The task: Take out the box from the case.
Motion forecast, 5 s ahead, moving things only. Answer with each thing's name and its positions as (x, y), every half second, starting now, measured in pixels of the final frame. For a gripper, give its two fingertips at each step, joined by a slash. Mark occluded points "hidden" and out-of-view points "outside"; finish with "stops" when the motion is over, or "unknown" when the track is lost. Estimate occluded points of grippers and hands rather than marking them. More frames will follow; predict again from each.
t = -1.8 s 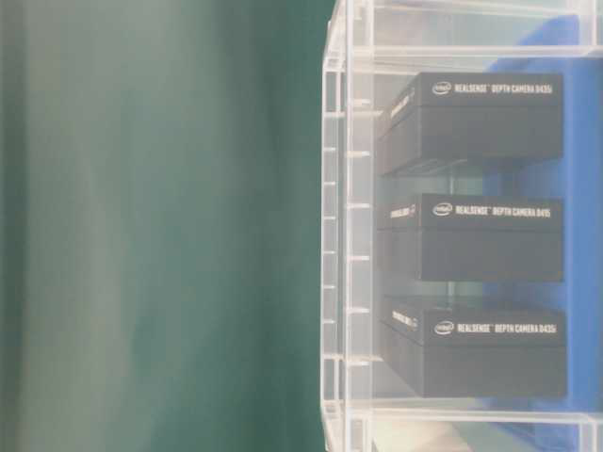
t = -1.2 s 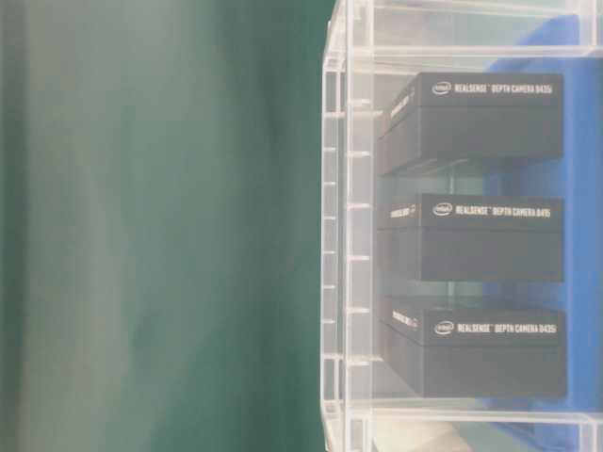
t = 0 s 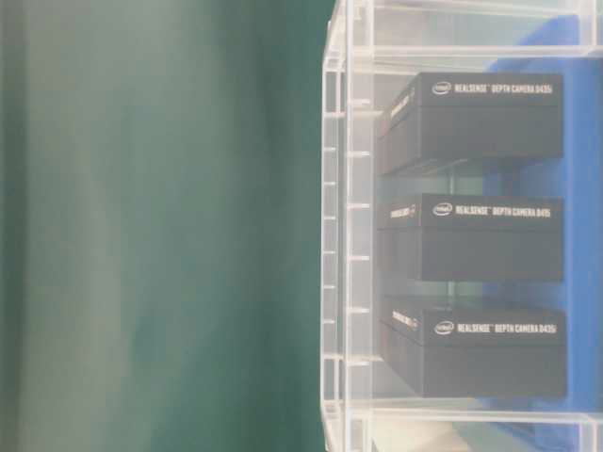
robot's right gripper: outside outside (246, 102)/(257, 5) (257, 252)/(273, 151) (247, 296)/(268, 194) (251, 298)/(272, 194) (255, 301)/(276, 196) (256, 301)/(276, 196) (255, 301)/(276, 196) (295, 301)/(309, 194) (335, 298)/(348, 190)

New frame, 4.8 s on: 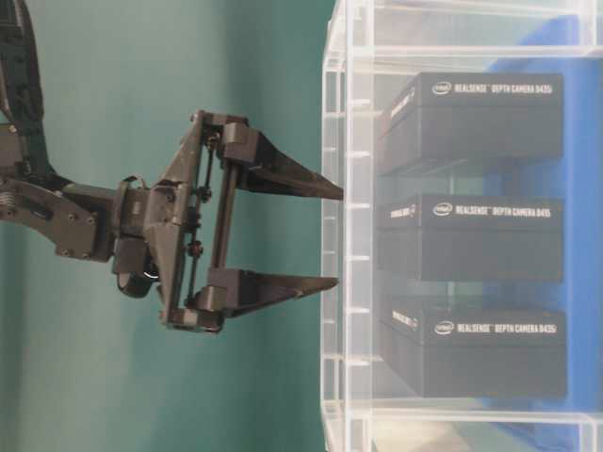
black RealSense D415 box: (473, 237) (473, 237) (473, 237) (473, 235) (471, 226) (446, 237) (352, 224) (286, 218) (235, 212) (216, 209) (217, 209)
robot's right gripper: (321, 298)/(334, 190) (362, 299)/(373, 192) (397, 293)/(408, 189) (424, 296)/(435, 194) (420, 280)/(427, 202) (396, 290)/(406, 210) (301, 274)/(310, 195) (232, 269)/(242, 187) (175, 261)/(187, 178) (161, 258)/(173, 176) (162, 259)/(174, 177)

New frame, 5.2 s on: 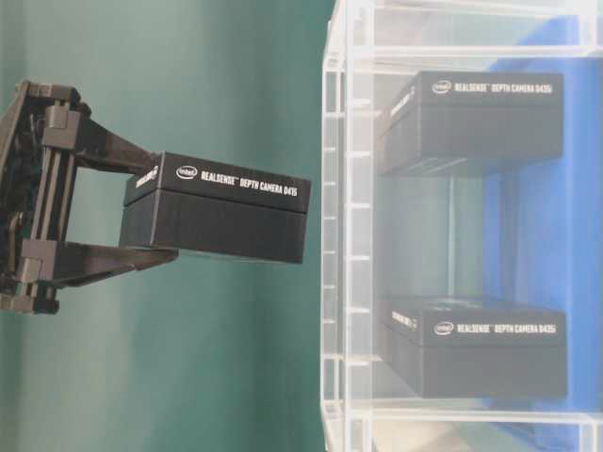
black RealSense D415 box: (218, 209) (218, 209) (216, 211) (206, 200) (182, 177) (208, 139) (473, 159) (590, 181) (601, 201) (601, 207) (601, 214)
robot's right gripper: (162, 259)/(174, 177) (162, 258)/(174, 177) (161, 260)/(173, 177) (142, 266)/(153, 168) (83, 271)/(103, 130) (67, 257)/(88, 98) (341, 283)/(345, 124) (579, 291)/(590, 131) (591, 294)/(601, 136) (581, 321)/(597, 105) (584, 319)/(599, 106)

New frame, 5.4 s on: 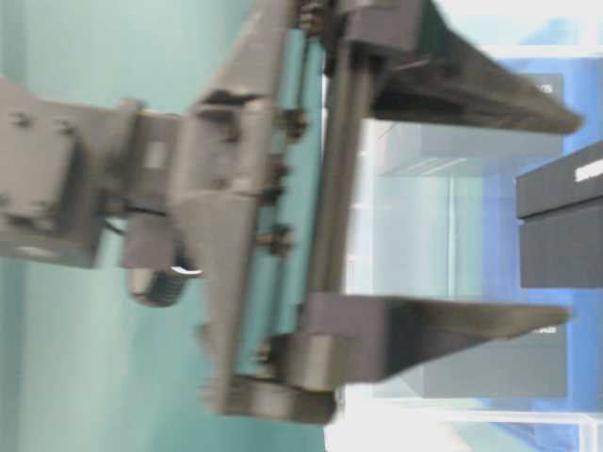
robot's left gripper: outside outside outside outside outside outside outside outside outside outside/(220, 408) (237, 380)/(221, 269)
robot's right gripper: (537, 330)/(560, 115) (248, 292)/(277, 88) (168, 265)/(193, 71) outside outside outside outside outside outside outside outside

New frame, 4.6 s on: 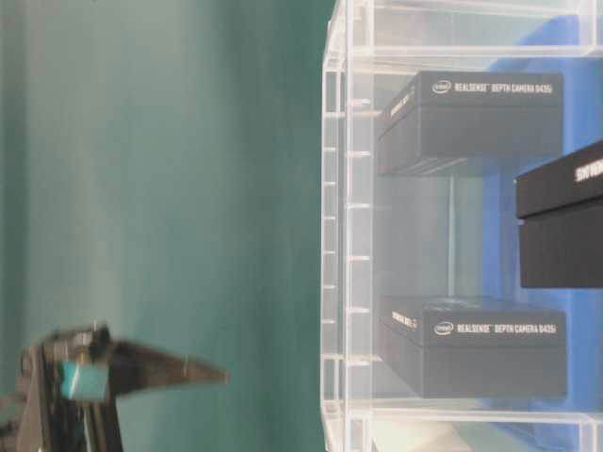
robot's left gripper: outside/(222, 369) (241, 372)/(228, 260) (248, 386)/(239, 273) (249, 388)/(242, 276) (251, 389)/(245, 278) (251, 389)/(244, 277) (270, 395)/(266, 285) (330, 403)/(328, 294) (368, 394)/(364, 286) (418, 406)/(414, 297) (427, 404)/(422, 297)

